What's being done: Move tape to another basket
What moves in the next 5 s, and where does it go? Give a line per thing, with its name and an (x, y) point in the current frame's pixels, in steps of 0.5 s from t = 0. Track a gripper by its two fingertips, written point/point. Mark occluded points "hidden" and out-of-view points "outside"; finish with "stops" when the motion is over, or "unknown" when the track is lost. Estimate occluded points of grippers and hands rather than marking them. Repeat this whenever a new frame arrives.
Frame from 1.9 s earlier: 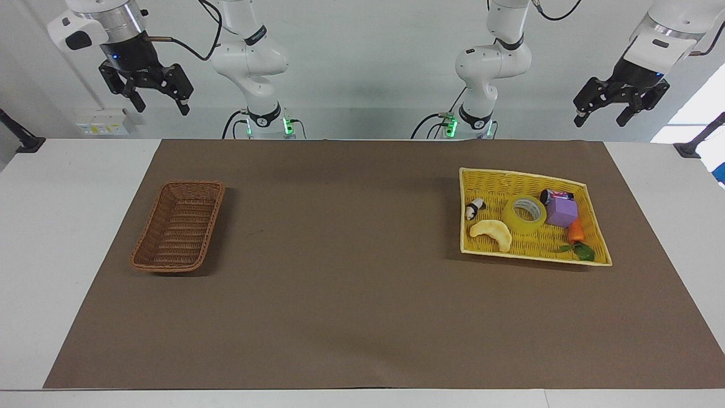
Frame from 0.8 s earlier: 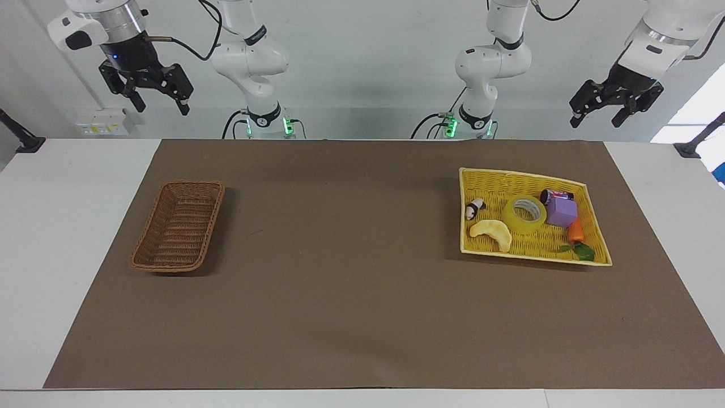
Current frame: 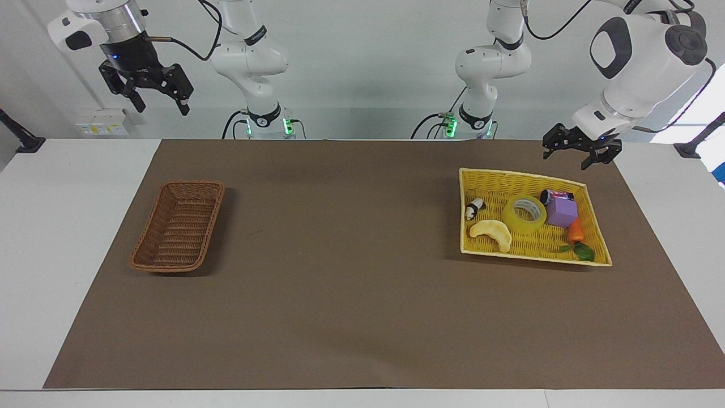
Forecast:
yellow tape roll: (524, 213) (524, 213) (524, 213) (524, 213) (533, 206) (549, 201) (536, 196) (481, 189) (417, 181) (366, 175) (351, 174)
robot's left gripper: (546, 157)/(581, 167) (537, 180)/(568, 195) (529, 204)/(558, 218) (523, 212)/(545, 223) (541, 214)/(548, 217) (562, 205)/(570, 206) (558, 204)/(564, 205) (499, 198)/(505, 200) (442, 190)/(448, 192) (381, 178)/(387, 179) (345, 183)/(351, 183)
robot's right gripper: (144, 109)/(185, 113) (144, 109)/(185, 113) (144, 109)/(185, 113) (144, 109)/(185, 113) (144, 109)/(185, 113) (144, 109)/(185, 113) (144, 109)/(185, 113) (144, 109)/(185, 113) (164, 115)/(204, 116) (233, 162)/(269, 159) (264, 192)/(291, 189)

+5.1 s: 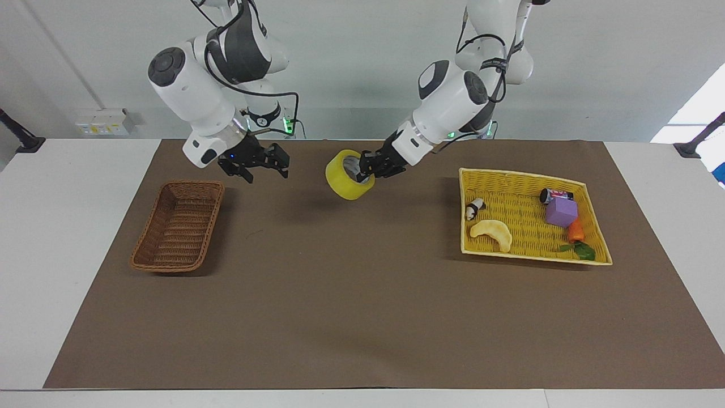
yellow tape roll: (350, 175) (334, 179) (330, 181) (326, 179) (322, 177) (316, 177) (306, 179) (238, 183) (200, 191) (190, 199) (184, 207)
robot's left gripper: (342, 184)/(348, 184) (337, 185)/(343, 185) (336, 186)/(342, 186) (332, 183)/(339, 184) (329, 181)/(335, 182) (326, 182)/(335, 183) (332, 184)/(357, 186) (413, 221)/(433, 214) (481, 219)/(507, 213) (532, 189)/(568, 188) (552, 154)/(591, 155)
robot's right gripper: (264, 194)/(288, 191) (282, 188)/(305, 186) (289, 186)/(311, 182) (301, 183)/(320, 179) (308, 179)/(326, 176) (309, 180)/(320, 179) (302, 181)/(302, 181) (226, 182)/(226, 182) (192, 195)/(192, 195) (179, 204)/(179, 204) (174, 207)/(185, 207)

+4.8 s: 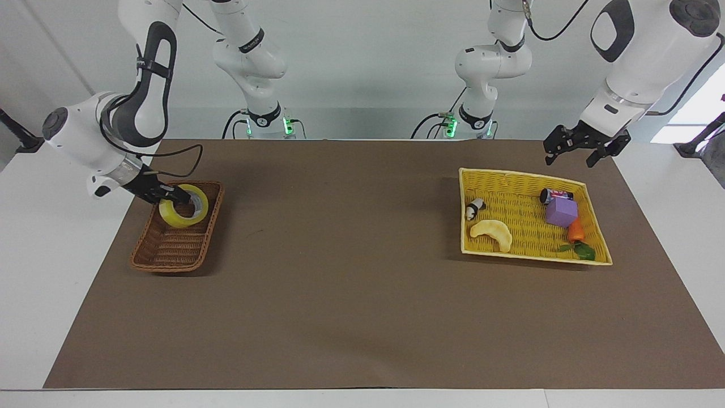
robot's left gripper: (547, 168)/(585, 170) (558, 146)/(598, 147) (556, 147)/(597, 149) (557, 146)/(598, 148) stops
robot's right gripper: (178, 207)/(181, 207) (167, 205)/(188, 205) (161, 205)/(186, 204) (162, 209)/(193, 206) (188, 201)/(223, 199) (176, 184)/(215, 183) (167, 144)/(206, 149) (173, 139)/(210, 143) (160, 125)/(199, 129) (156, 125)/(195, 129) (153, 124)/(192, 129)

